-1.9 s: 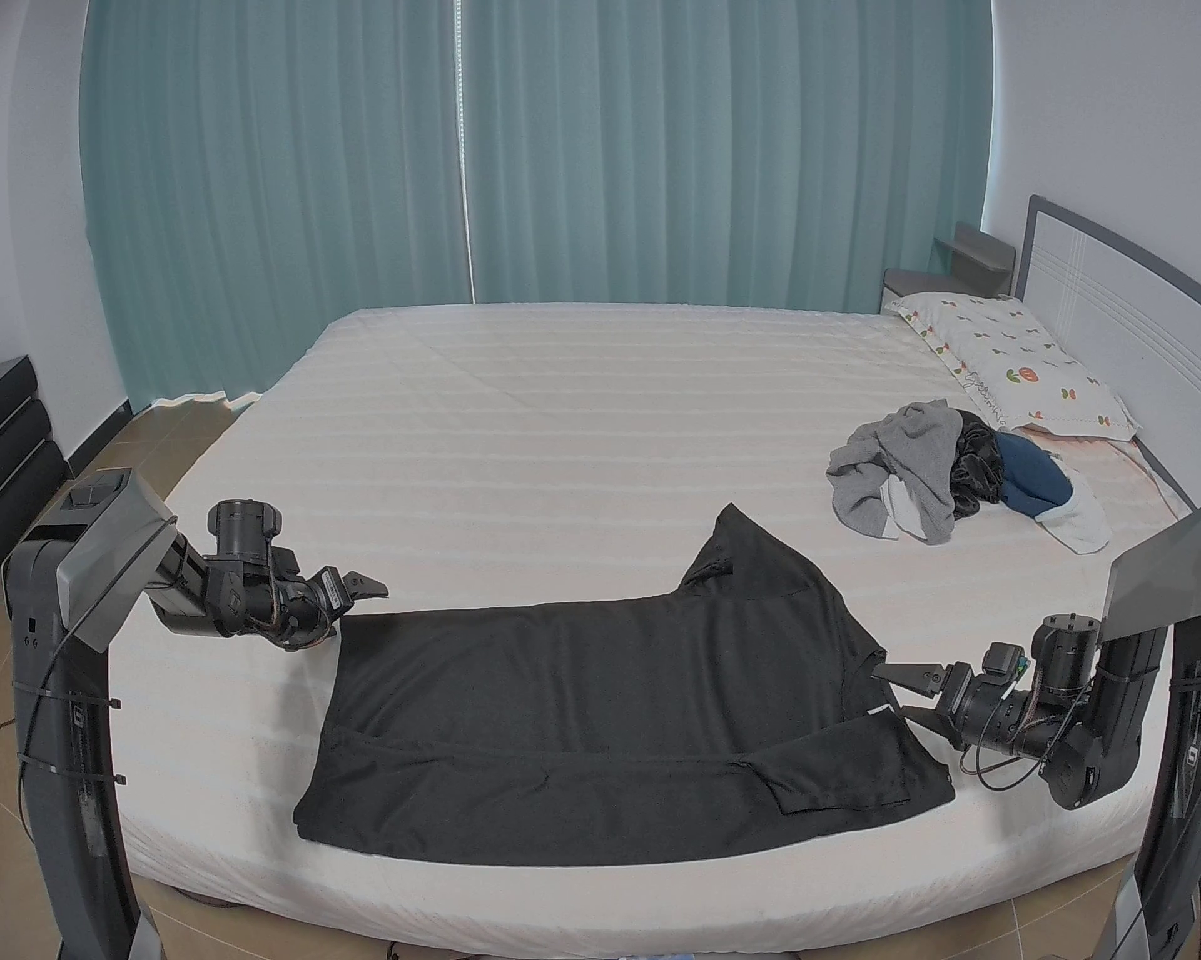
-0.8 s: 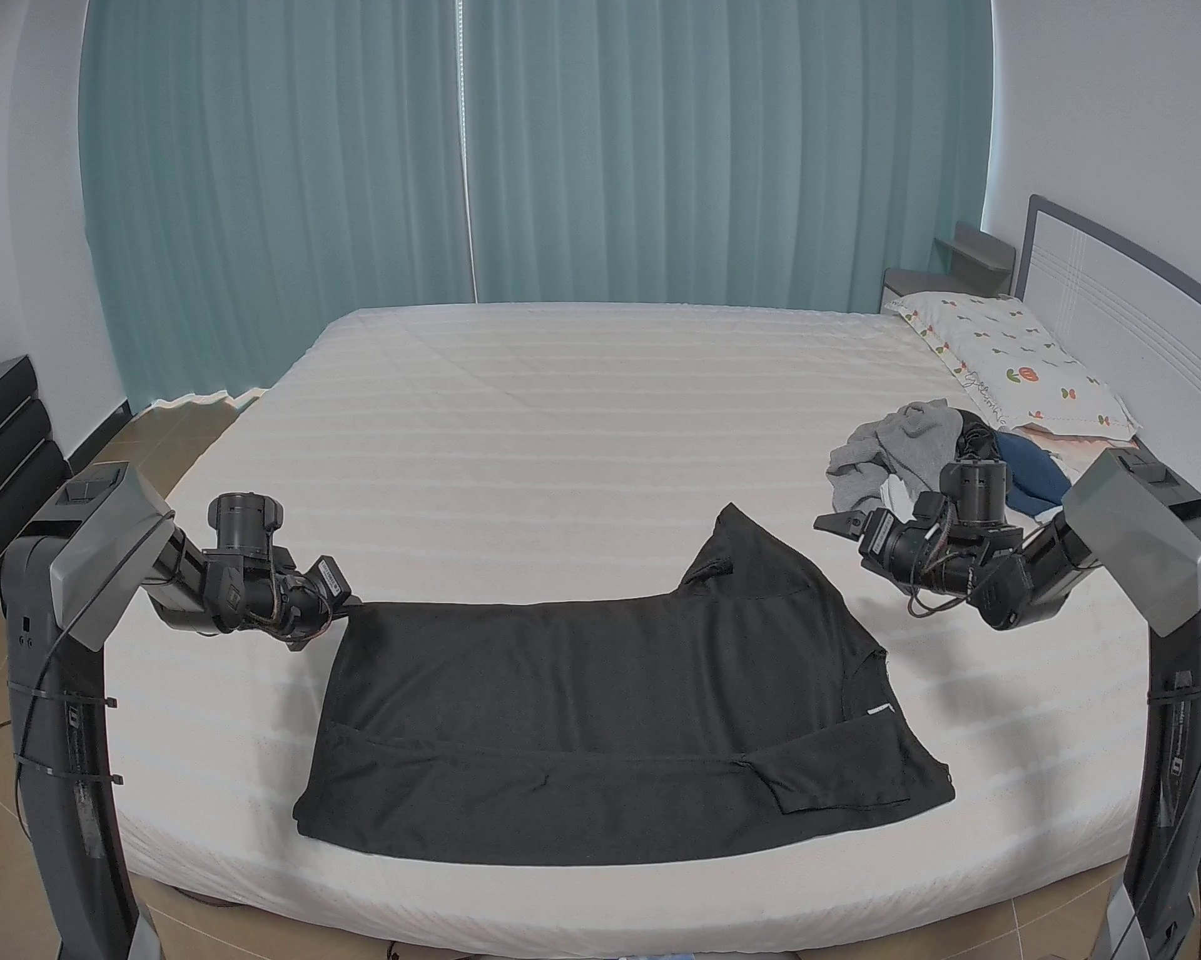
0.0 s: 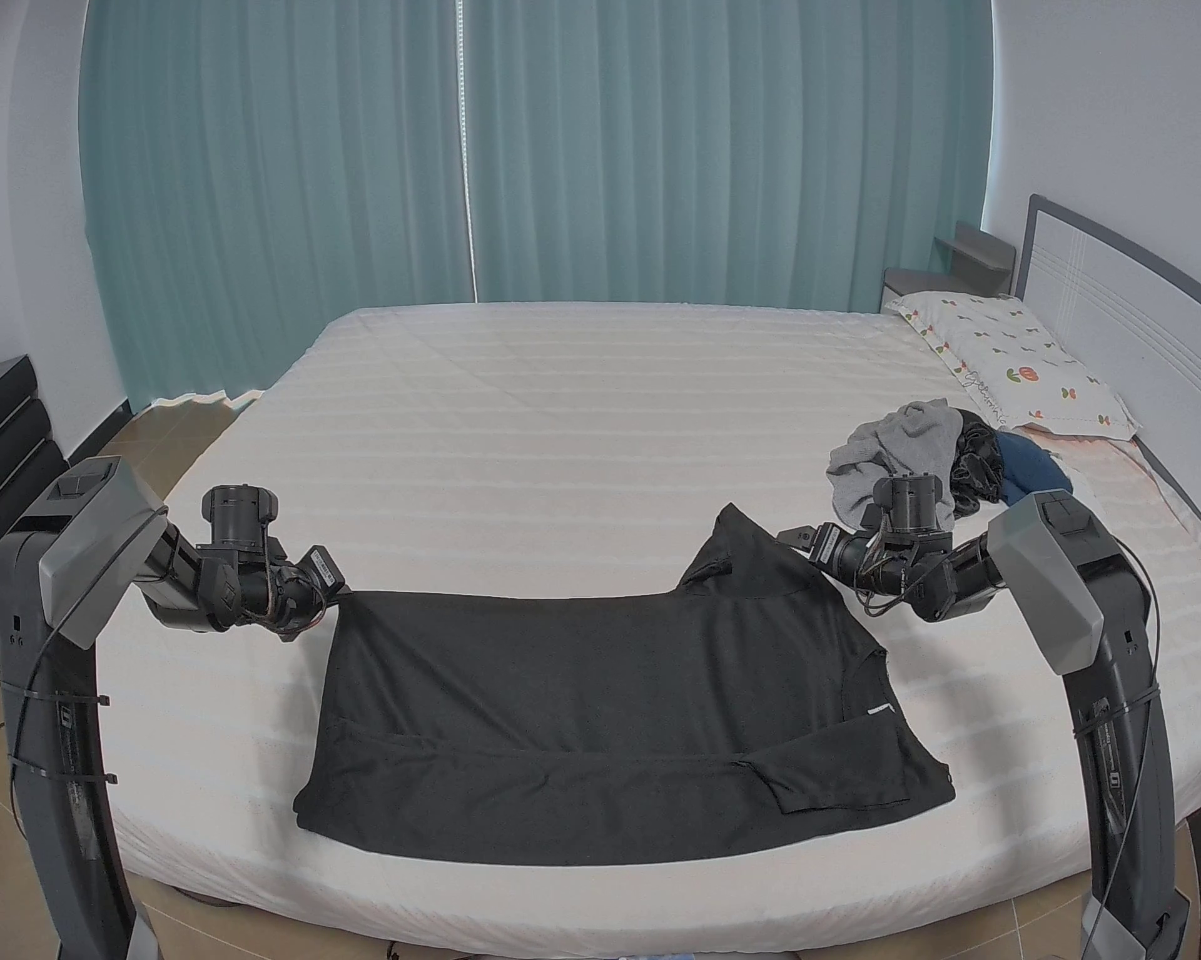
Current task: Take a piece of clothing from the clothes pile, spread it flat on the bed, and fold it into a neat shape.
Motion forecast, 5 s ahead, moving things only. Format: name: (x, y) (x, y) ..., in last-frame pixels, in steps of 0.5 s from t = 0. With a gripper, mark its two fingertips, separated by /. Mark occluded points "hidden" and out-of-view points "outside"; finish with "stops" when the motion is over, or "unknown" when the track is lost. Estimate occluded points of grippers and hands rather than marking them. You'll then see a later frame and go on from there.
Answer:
robot's left gripper: (346, 596)/(349, 593) (346, 596)/(349, 593) (337, 587)/(340, 584) (333, 579)/(336, 576) (328, 572)/(331, 569) (330, 578)/(333, 575) (330, 573)/(333, 570) (327, 590)/(331, 587) (326, 586)/(329, 584) (320, 599)/(323, 597) (318, 675)/(321, 675)
robot's right gripper: (782, 533)/(832, 564) (812, 556)/(815, 558) (836, 529)/(839, 531) (850, 518)/(853, 520) (856, 518)/(859, 521) (854, 528)/(857, 530) (854, 535)/(857, 537) (869, 528)/(872, 531) (871, 541)/(873, 544) (878, 568)/(881, 571) (881, 636)/(884, 637)

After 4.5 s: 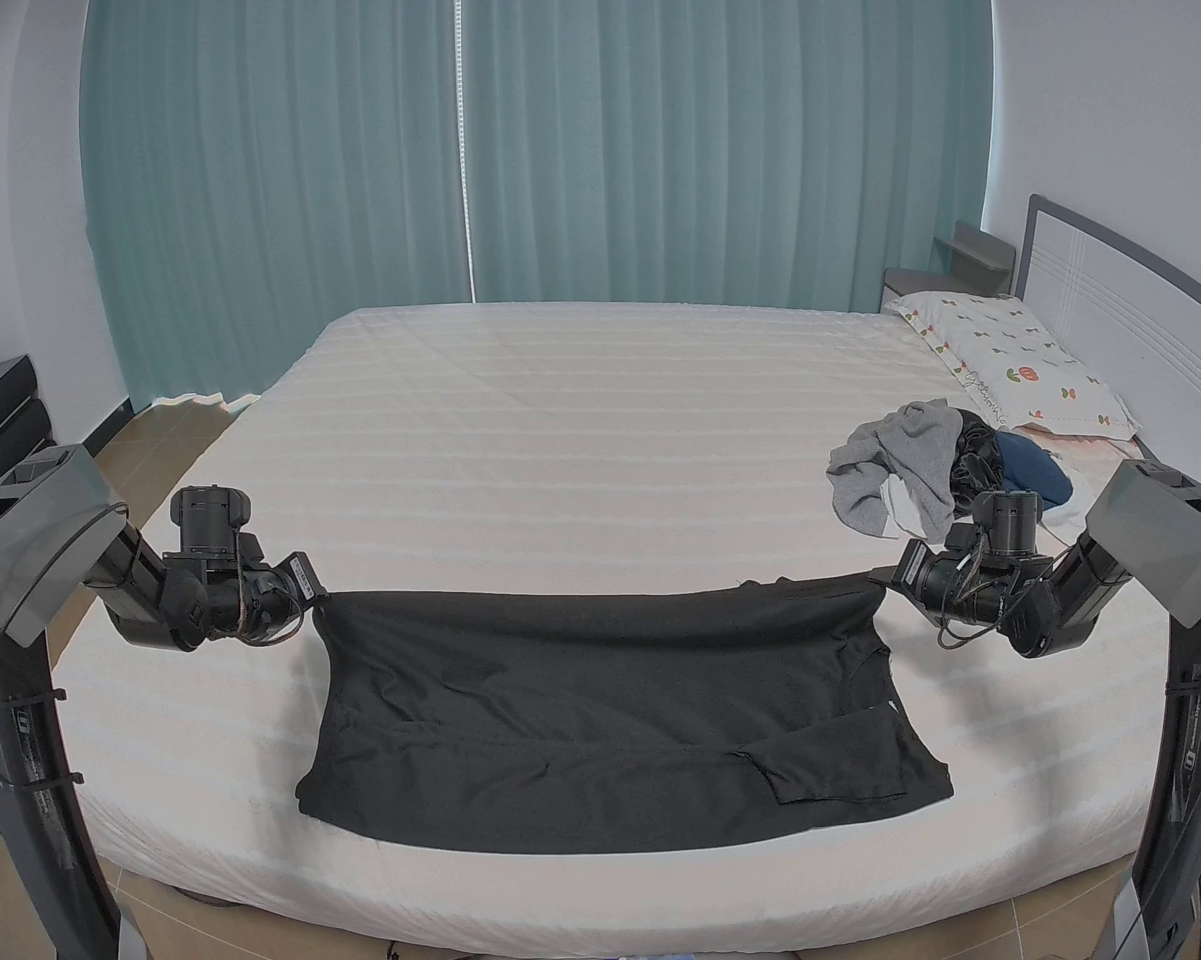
black T-shirt: (619, 713) (621, 722) (623, 732) (625, 742) stops
robot's left gripper: (320, 599)/(323, 597) (318, 675)/(321, 675) (328, 717)/(332, 716) (328, 724)/(332, 723) (294, 727)/(363, 715) (293, 696)/(357, 667) (326, 690)/(379, 653) (332, 651)/(335, 648) (324, 644)/(326, 641) (295, 682)/(340, 627) (303, 723)/(350, 663)
robot's right gripper: (878, 568)/(881, 571) (881, 636)/(884, 637) (885, 672)/(888, 673) (881, 685)/(884, 686) (863, 651)/(912, 675) (874, 617)/(914, 661) (872, 611)/(905, 667) (872, 624)/(905, 679) (872, 626)/(905, 681) (880, 609)/(914, 669) (878, 617)/(913, 684)

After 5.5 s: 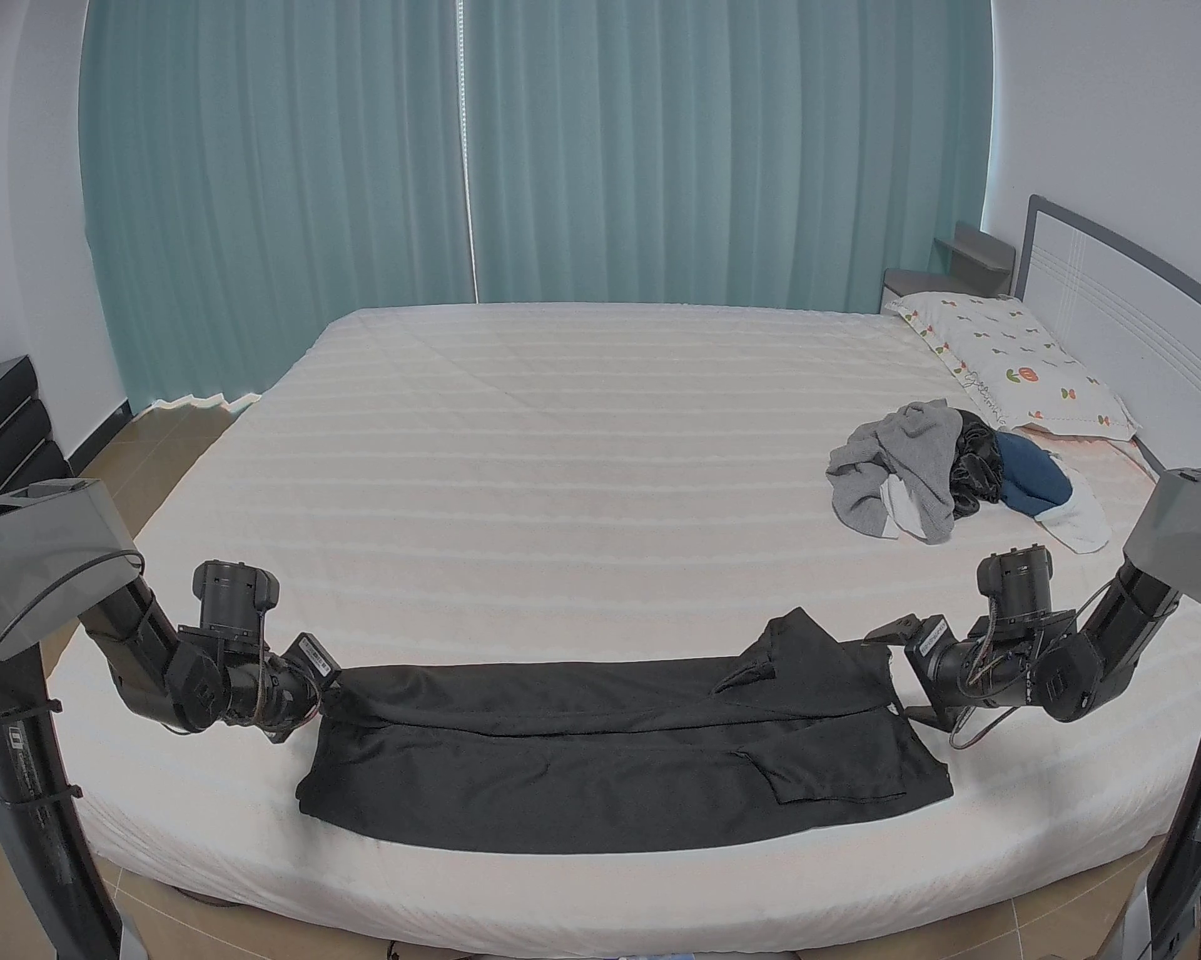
robot's left gripper: (328, 685)/(331, 681) (318, 648)/(320, 644) (319, 648)/(321, 643) (318, 647)/(321, 643) (311, 558)/(313, 553) (308, 639)/(311, 636) (309, 708)/(313, 706) (285, 734)/(350, 701) (284, 777)/(344, 738) (257, 730)/(300, 672) (273, 772)/(325, 733)
robot's right gripper: (865, 638)/(904, 706) (851, 638)/(889, 708) (841, 644)/(877, 705) (858, 676)/(860, 679) (870, 556)/(871, 560) (880, 620)/(882, 624) (878, 681)/(880, 684) (852, 653)/(899, 705) (871, 639)/(910, 702) (874, 646)/(912, 710) (873, 650)/(912, 713)

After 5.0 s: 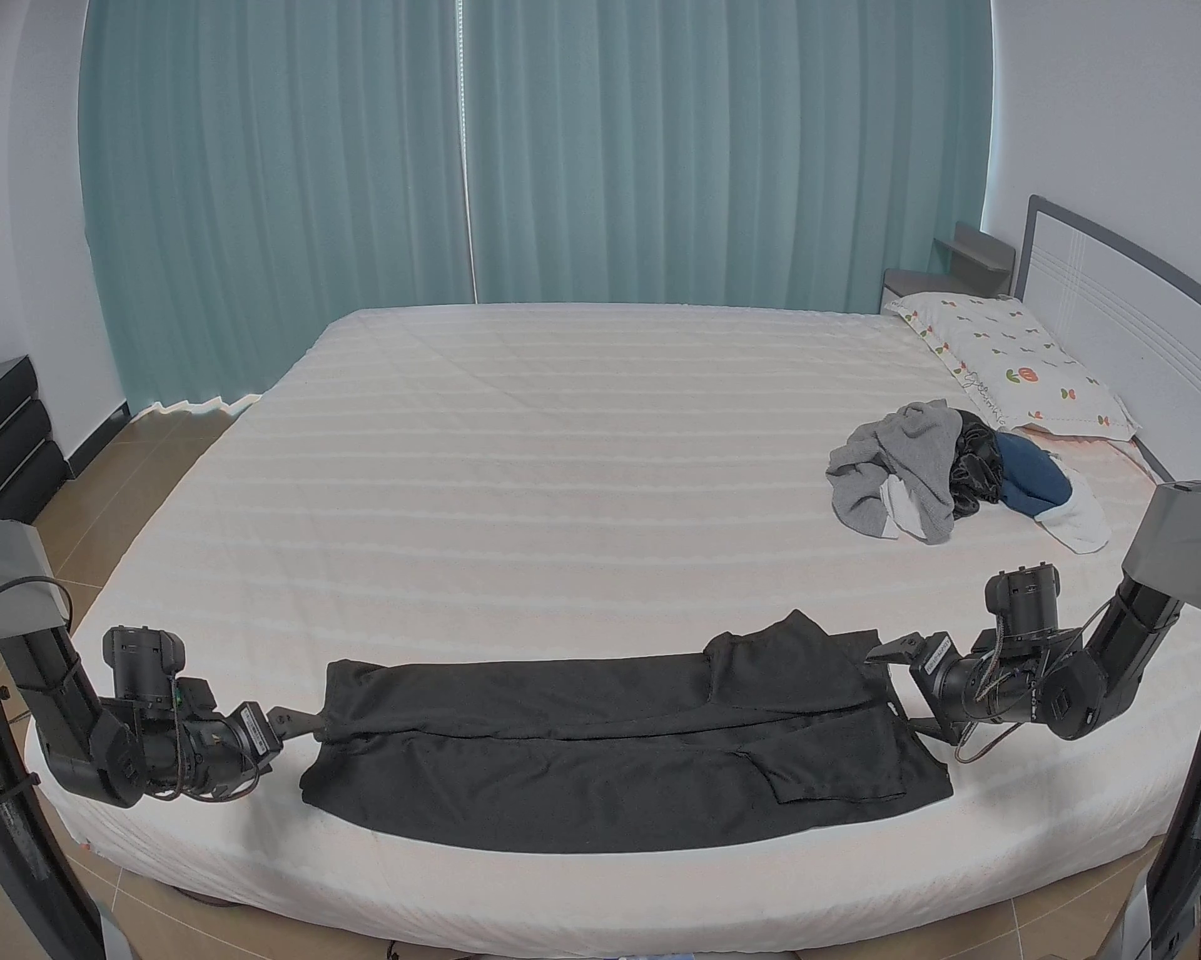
robot's left gripper: (273, 772)/(325, 733) (302, 791)/(339, 769) (302, 799)/(306, 797) (286, 804)/(314, 794) (259, 732)/(316, 693) (308, 675)/(358, 625) (340, 668)/(352, 657) (328, 656)/(331, 654) (319, 669)/(338, 649) (304, 682)/(344, 625) (301, 682)/(340, 625)
robot's right gripper: (873, 650)/(912, 713) (872, 651)/(910, 714) (873, 651)/(911, 714) (871, 652)/(910, 715) (870, 650)/(909, 714) (868, 653)/(907, 716) (865, 657)/(904, 719) (864, 659)/(903, 721) (865, 641)/(904, 703) (823, 626)/(876, 659) (799, 627)/(853, 653)

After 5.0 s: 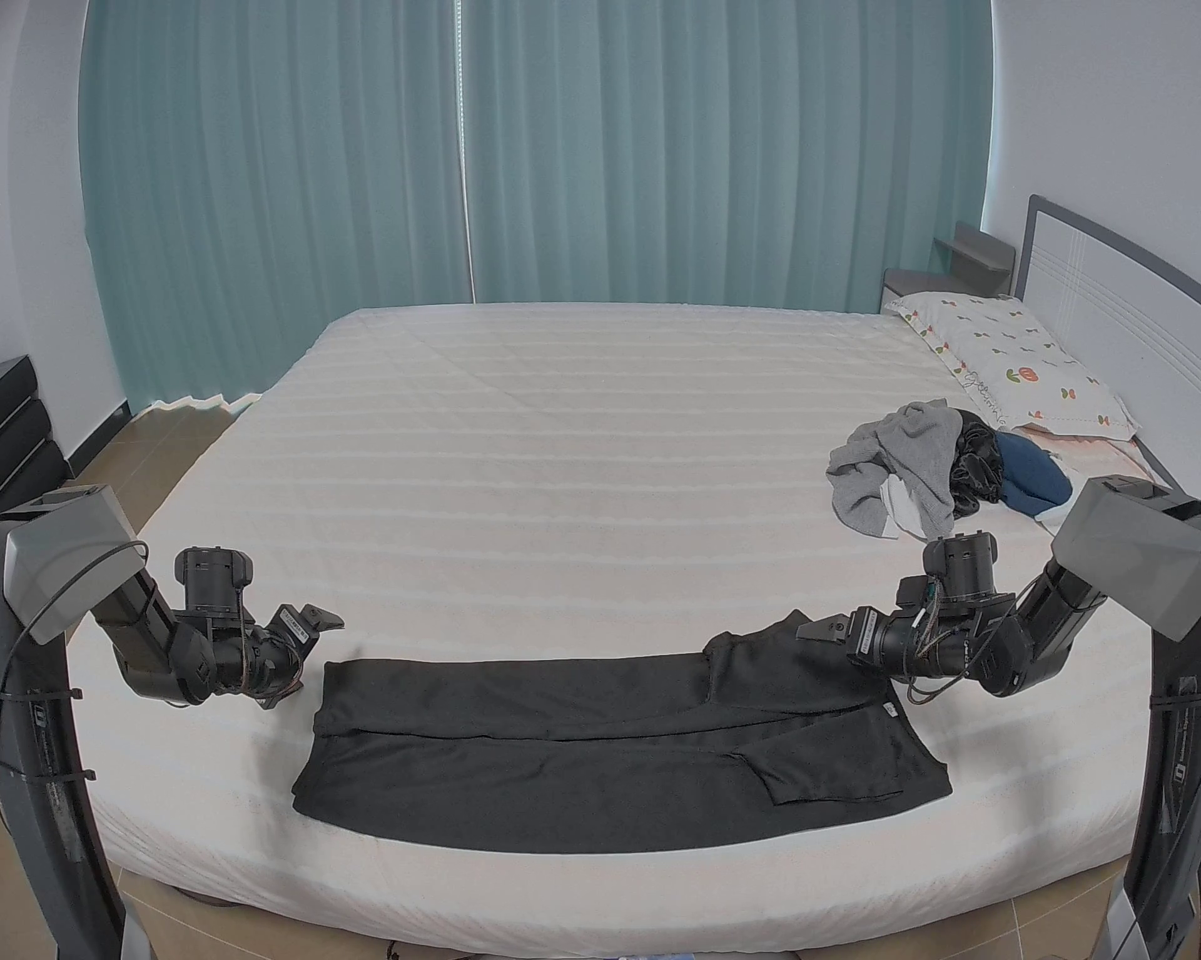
robot's left gripper: (301, 682)/(340, 625) (301, 683)/(340, 626) (301, 683)/(340, 626) (301, 683)/(340, 625) (293, 699)/(335, 640) (303, 736)/(352, 680) (314, 742)/(364, 687) (315, 743)/(365, 689) (313, 743)/(364, 689) (303, 734)/(353, 681) (300, 745)/(358, 706)
robot's right gripper: (799, 627)/(853, 653) (838, 653)/(841, 655) (854, 666)/(857, 667) (856, 683)/(863, 685) (848, 645)/(900, 689) (845, 664)/(893, 725) (837, 674)/(886, 736) (841, 673)/(873, 715) (867, 690)/(870, 694) (848, 658)/(894, 719) (875, 649)/(914, 715)

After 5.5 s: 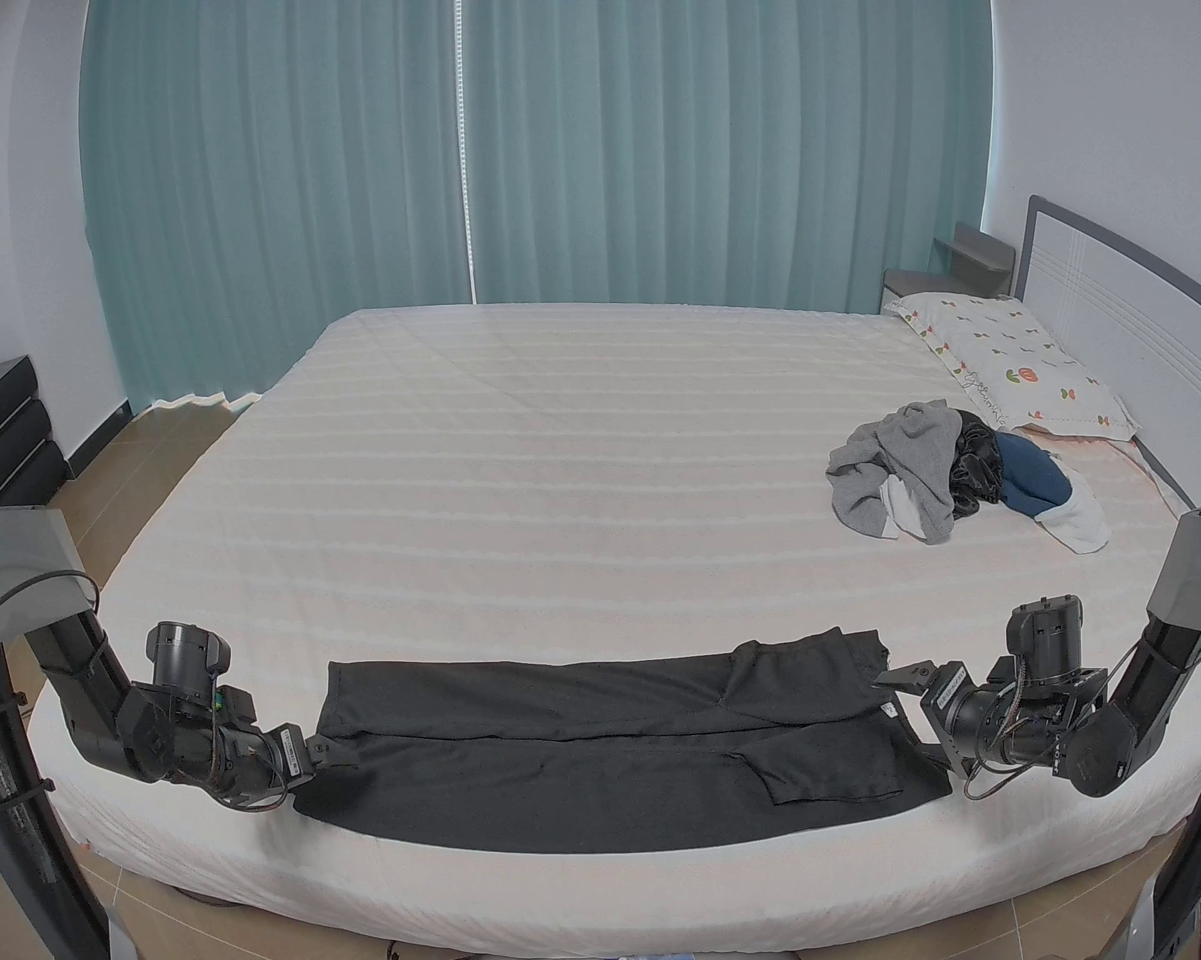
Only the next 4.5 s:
black T-shirt: (623, 744) (623, 744) (623, 744) (623, 744) (623, 744) (623, 744) (623, 740) (622, 730) (621, 719) (620, 709)
robot's left gripper: (295, 789)/(355, 765) (312, 791)/(315, 790) (284, 793)/(330, 778) (289, 732)/(348, 707) (319, 728)/(380, 718) (327, 738)/(387, 731) (350, 734)/(356, 733) (347, 723)/(352, 722) (348, 711)/(353, 710) (357, 681)/(362, 679)

